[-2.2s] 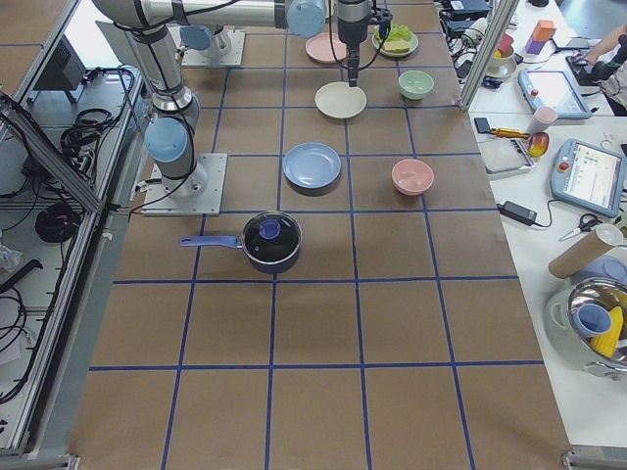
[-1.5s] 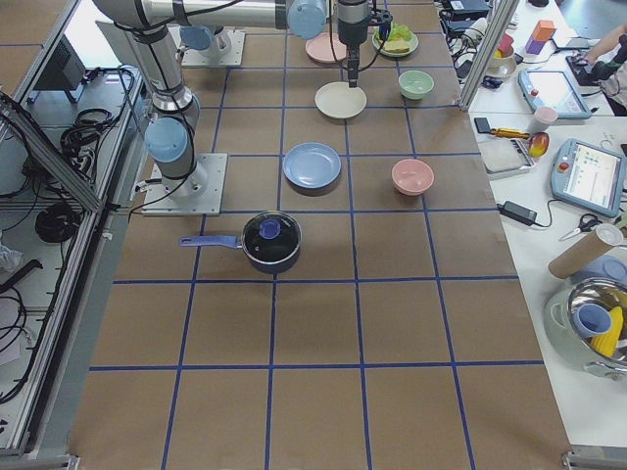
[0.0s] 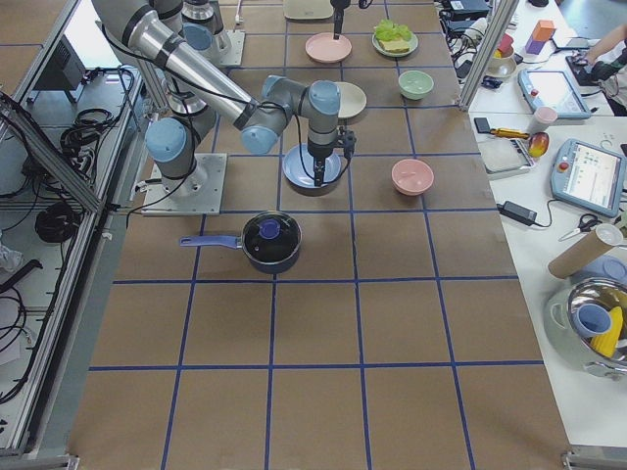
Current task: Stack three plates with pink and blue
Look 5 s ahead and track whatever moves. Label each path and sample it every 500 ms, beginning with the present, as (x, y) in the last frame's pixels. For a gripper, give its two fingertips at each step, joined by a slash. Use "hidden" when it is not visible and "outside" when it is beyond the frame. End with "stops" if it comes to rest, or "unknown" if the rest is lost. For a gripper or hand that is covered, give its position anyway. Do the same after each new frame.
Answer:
pink plate: (328, 47) (328, 47) (329, 47) (329, 47) (331, 46) (339, 39) (346, 32) (351, 33) (352, 46) (353, 58) (348, 69)
blue plate: (312, 164) (312, 164) (312, 165) (312, 166) (312, 166) (317, 165) (322, 164) stops
robot's left gripper: (336, 24)/(336, 39) (336, 36)/(337, 49) (332, 48)/(334, 60) (331, 57)/(331, 63) (331, 59)/(331, 60) (332, 52)/(332, 53) (341, 43)/(341, 44) (354, 43)/(354, 44) (360, 53)/(360, 54) (358, 69)/(358, 70) (349, 85)/(350, 86)
robot's right gripper: (317, 165)/(317, 187) (317, 172)/(317, 193) (318, 178)/(318, 195) (317, 181)/(317, 196) (316, 186)/(316, 195) (316, 187)/(316, 189) (321, 185)/(321, 186) (325, 183)/(325, 184) stops

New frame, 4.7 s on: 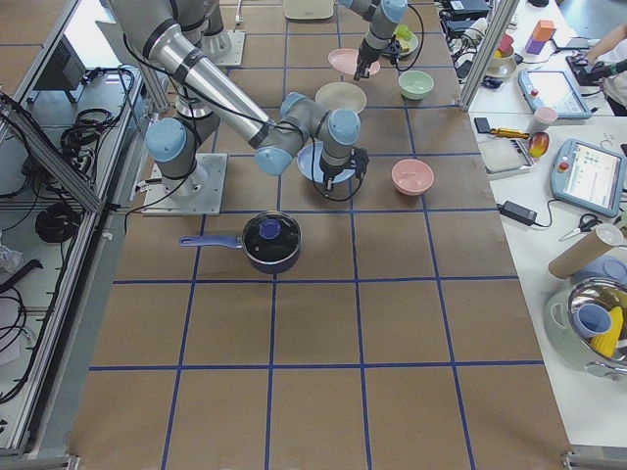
pink plate: (354, 62) (346, 73) (338, 84) (339, 89) (340, 94) stops
blue plate: (326, 163) (326, 163) (326, 163) (326, 163) (326, 163) (326, 163) (327, 163) (328, 160) (329, 156) (336, 133) (342, 109)
robot's left gripper: (355, 76)/(355, 76) (347, 88)/(347, 90) (342, 99)/(342, 100) (344, 105)/(344, 106) (347, 110)/(348, 110) (348, 109)/(348, 110) (347, 107)/(347, 109) (346, 92)/(348, 109) (351, 56)/(354, 79) (356, 19)/(358, 41) outside/(353, 5)
robot's right gripper: (326, 183)/(326, 184) (326, 183)/(326, 184) (326, 183)/(326, 184) (326, 184)/(326, 185) (326, 184)/(326, 185) (326, 183)/(326, 184) (327, 183)/(326, 184) (327, 182)/(326, 184) (327, 175)/(327, 176) (330, 156)/(330, 157) (338, 131)/(338, 132)

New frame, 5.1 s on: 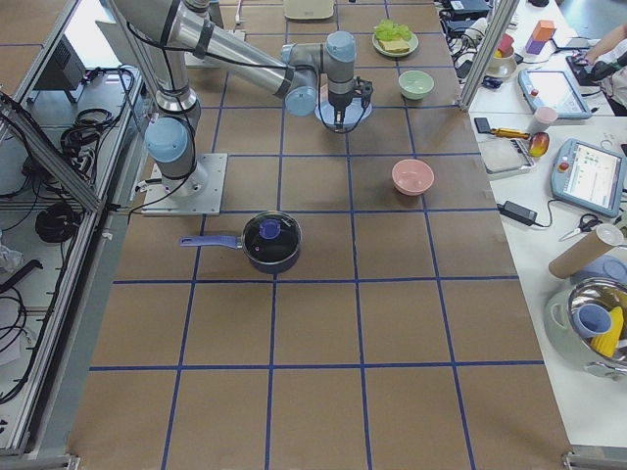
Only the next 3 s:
blue plate: (343, 106) (348, 94) (346, 94) stops
robot's left gripper: outside/(352, 1) outside outside outside outside outside outside/(314, 1)
robot's right gripper: (340, 126)/(340, 127) (344, 109)/(344, 110) (343, 106)/(342, 107) (349, 98)/(347, 111) (359, 82)/(360, 101) (344, 69)/(347, 89) (341, 65)/(344, 85)

